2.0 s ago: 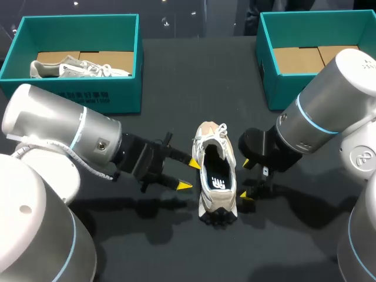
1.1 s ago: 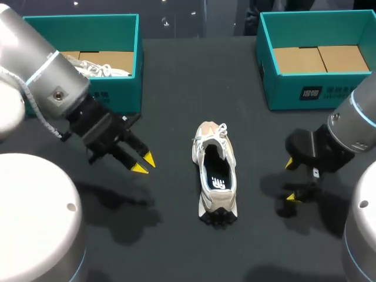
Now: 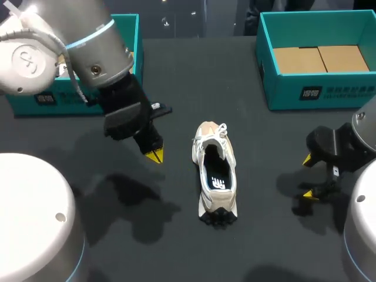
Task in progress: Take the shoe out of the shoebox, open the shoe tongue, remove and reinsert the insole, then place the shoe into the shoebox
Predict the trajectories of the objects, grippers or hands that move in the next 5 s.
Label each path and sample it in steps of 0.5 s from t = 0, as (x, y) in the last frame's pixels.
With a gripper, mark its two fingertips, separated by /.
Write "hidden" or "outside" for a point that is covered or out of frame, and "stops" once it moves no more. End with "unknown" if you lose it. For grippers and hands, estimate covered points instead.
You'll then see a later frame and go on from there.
robot's left gripper: (159, 161)/(159, 161) (190, 157)/(190, 157) (199, 162)/(199, 162) (208, 167)/(208, 167) (214, 183)/(214, 183) (215, 193)/(215, 193) (216, 191)/(216, 191) (213, 193)/(213, 193) (225, 196)/(225, 196) (222, 193)/(222, 193) (224, 179)/(221, 179)

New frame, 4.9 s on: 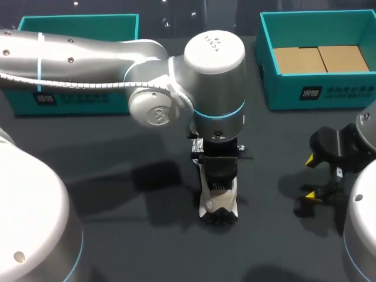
robot's left gripper: (224, 181)/(224, 181) (230, 177)/(210, 177) (233, 172)/(205, 174) (234, 168)/(208, 171) (231, 167)/(206, 172) (230, 162)/(205, 167) (229, 154)/(204, 159) (225, 133)/(205, 138) (227, 153)/(216, 155) (228, 172)/(218, 174) (231, 158)/(214, 167)

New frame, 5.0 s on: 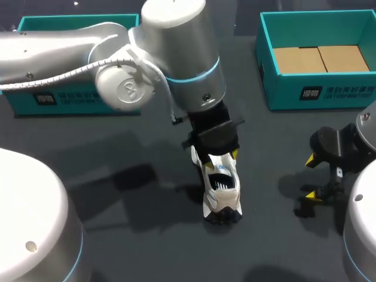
beige sneaker: (218, 175) (218, 175) (218, 175) (218, 175) (218, 175) (218, 175) (218, 175) (218, 173) (217, 167) (214, 148) (196, 98)
robot's left gripper: (231, 158)/(214, 167) (233, 152)/(202, 171) (227, 153)/(207, 182) (224, 168)/(222, 199) (223, 180)/(226, 211) (223, 190)/(228, 220) (226, 197)/(231, 227) (225, 205)/(228, 223) (225, 211)/(226, 217) (221, 195)/(221, 200) (197, 137)/(196, 141)

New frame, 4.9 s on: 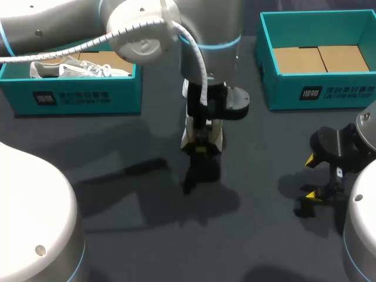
beige sneaker: (203, 110) (171, 48) (124, 21) (91, 7) (86, 3) (62, 2) (53, 1) (59, 1) (67, 1) (72, 15) (76, 25)
robot's left gripper: (203, 149)/(203, 154) (163, 85)/(162, 89) (112, 51)/(111, 54) (79, 35)/(77, 38) (70, 25)/(68, 27) (40, 13)/(38, 16) (24, 2)/(20, 4) outside/(14, 0) outside (22, 14)/(17, 14) (28, 24)/(23, 23)

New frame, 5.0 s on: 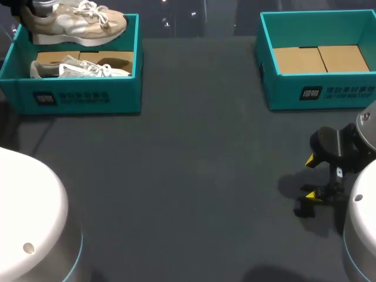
beige sneaker: (76, 25) (79, 33) (83, 40) (86, 46) (88, 50) stops
robot's left gripper: (28, 24)/(23, 23) (33, 33)/(28, 32) (41, 37)/(36, 37) (46, 44)/(41, 44) (49, 49)/(44, 48) (54, 49)/(40, 47) (56, 32)/(29, 30) (48, 34)/(19, 29) (46, 53)/(16, 48) (49, 69)/(19, 65) (47, 76)/(20, 74)

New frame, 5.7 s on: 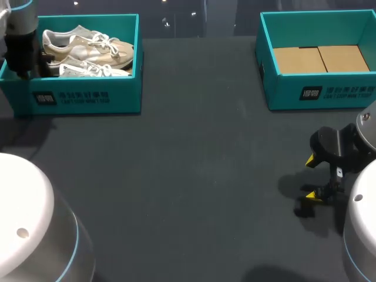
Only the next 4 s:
white sneaker with black logo: (80, 75) (77, 72) (73, 67) (68, 48) (66, 34) (68, 32) (79, 31) (104, 49) (143, 80)
robot's left gripper: (44, 83)/(29, 83) (37, 84)/(31, 83) (28, 74)/(23, 74) (19, 53)/(14, 53) (12, 32)/(7, 32) (13, 29)/(8, 29) (16, 26)/(10, 24) (41, 45)/(35, 43) (76, 74)/(70, 73)

